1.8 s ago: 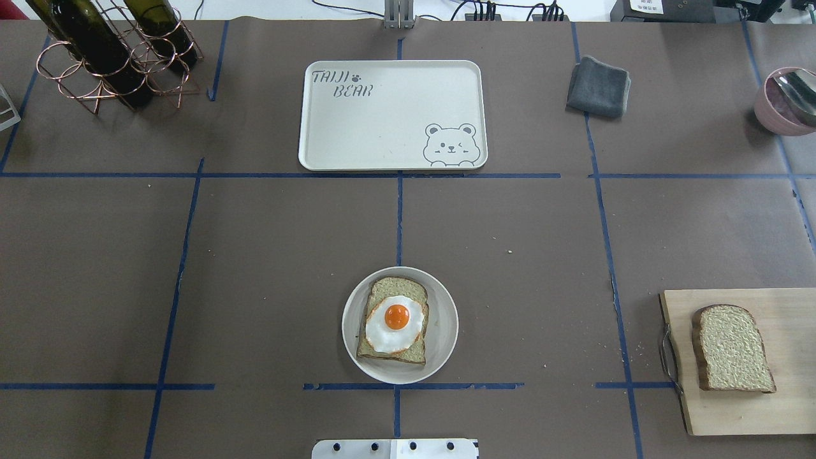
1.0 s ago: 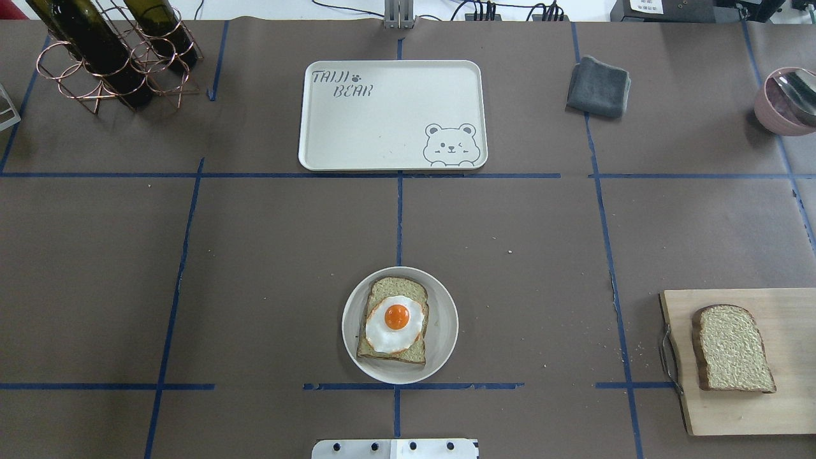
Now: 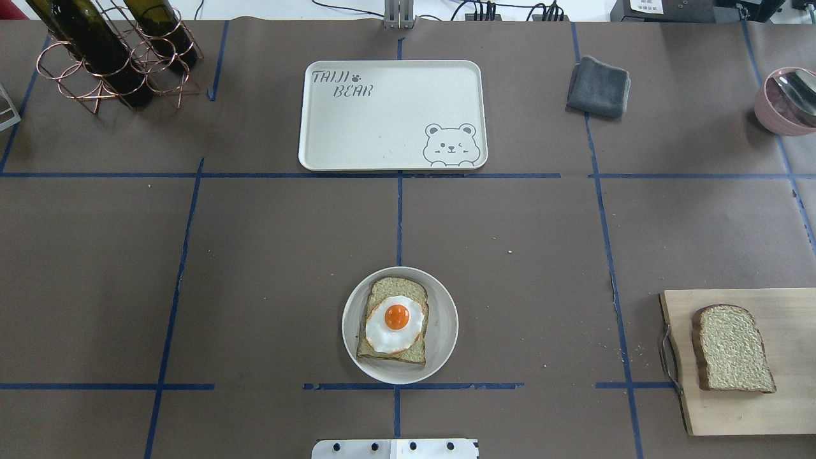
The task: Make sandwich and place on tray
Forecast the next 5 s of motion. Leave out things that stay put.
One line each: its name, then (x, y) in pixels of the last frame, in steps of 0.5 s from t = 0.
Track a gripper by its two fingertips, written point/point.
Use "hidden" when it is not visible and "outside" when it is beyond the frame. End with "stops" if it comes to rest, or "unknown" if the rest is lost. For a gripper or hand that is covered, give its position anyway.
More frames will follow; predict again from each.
slice of bread: (732, 349) (732, 349) (732, 349) (732, 349) (732, 349) (732, 349) (737, 350) (742, 351) (721, 346) (677, 331) (610, 313)
robot's left gripper: outside outside/(35, 151) (109, 177)/(148, 164) (159, 187)/(199, 171) (166, 187)/(206, 171) stops
robot's right gripper: outside (792, 216)/outside (762, 279)/(808, 282) (737, 310)/(782, 311) (738, 331)/(780, 331) (740, 345)/(777, 345) (746, 352)/(769, 351) (757, 352)/(763, 352) (745, 346)/(751, 346) (704, 327)/(706, 327) (611, 281)/(612, 281)

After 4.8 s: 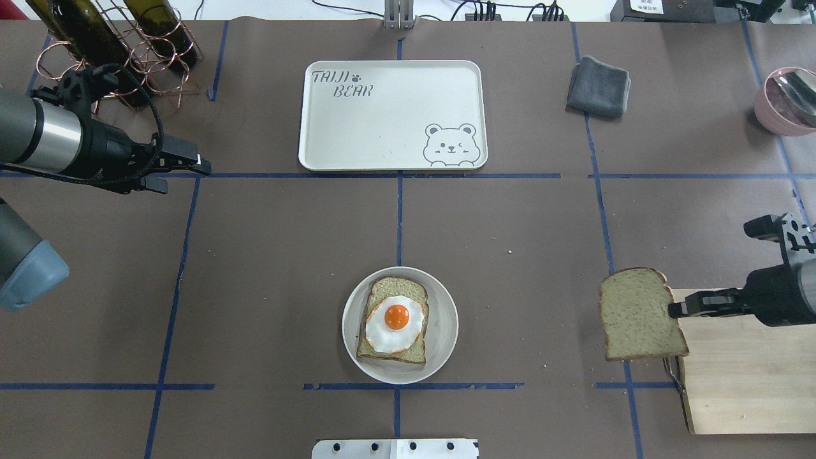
slice of bread: (640, 315) (543, 310) (447, 306) (397, 310) (398, 318) (405, 319) stops
robot's left gripper: (167, 186)/(207, 170) (167, 186)/(207, 170) (168, 187)/(208, 171) (168, 188)/(208, 172) (170, 191)/(210, 175) (210, 205)/(250, 188) (275, 253)/(320, 238) (317, 300)/(354, 291) (326, 317)/(357, 310) (333, 324)/(356, 319) (336, 324)/(354, 320)
robot's right gripper: (648, 299)/(649, 299) (525, 252)/(526, 252) (442, 285)/(443, 286) (424, 316)/(425, 317) (420, 307)/(436, 310) (441, 268)/(486, 281) (494, 247)/(546, 255) (525, 238)/(579, 241) stops

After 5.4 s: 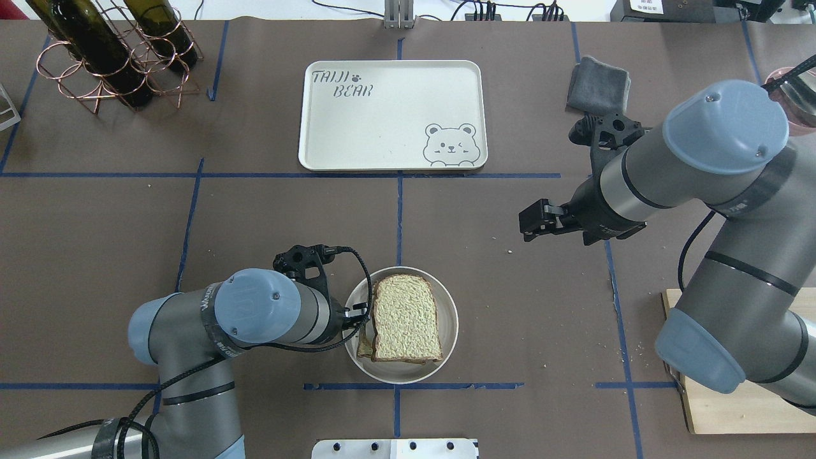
slice of bread: (405, 319) (408, 313) (424, 308) (433, 284) (416, 203) (399, 123) (398, 107) (396, 91) stops
round white plate: (400, 325) (402, 321) (415, 317) (423, 296) (409, 218) (396, 142) (396, 125) (395, 108) stops
slice of bread: (394, 321) (396, 317) (408, 313) (416, 294) (405, 220) (394, 148) (394, 131) (393, 113) stops
fried egg: (394, 324) (396, 318) (408, 315) (415, 295) (403, 219) (391, 144) (391, 127) (391, 111) stops
robot's left gripper: (336, 324)/(352, 321) (347, 322)/(349, 322) (357, 321)/(360, 321) (364, 299)/(366, 298) (343, 237)/(345, 236) (347, 175)/(349, 173) (358, 140)/(360, 138) (362, 129)/(363, 127) (362, 129)/(363, 127) (353, 141)/(368, 120) (326, 157)/(356, 123)
robot's right gripper: (527, 236)/(581, 239) (527, 236)/(582, 239) (529, 233)/(583, 236) (548, 221)/(602, 226) (622, 209)/(679, 204) (675, 201)/(731, 186) (682, 200)/(738, 185) (683, 201)/(739, 186) (681, 201)/(737, 187) (681, 201)/(737, 187) (688, 197)/(745, 183)

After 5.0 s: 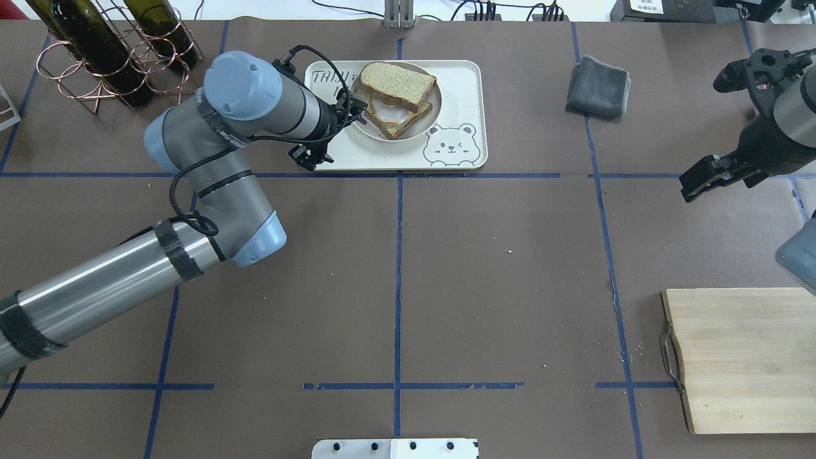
robot's left gripper: (328, 156)/(358, 122) (261, 171)/(305, 147) (141, 145)/(193, 140) outside/(41, 118) outside outside outside stops
robot's right gripper: (687, 197)/(744, 184) (737, 192)/(795, 177) outside outside outside outside outside outside outside stops

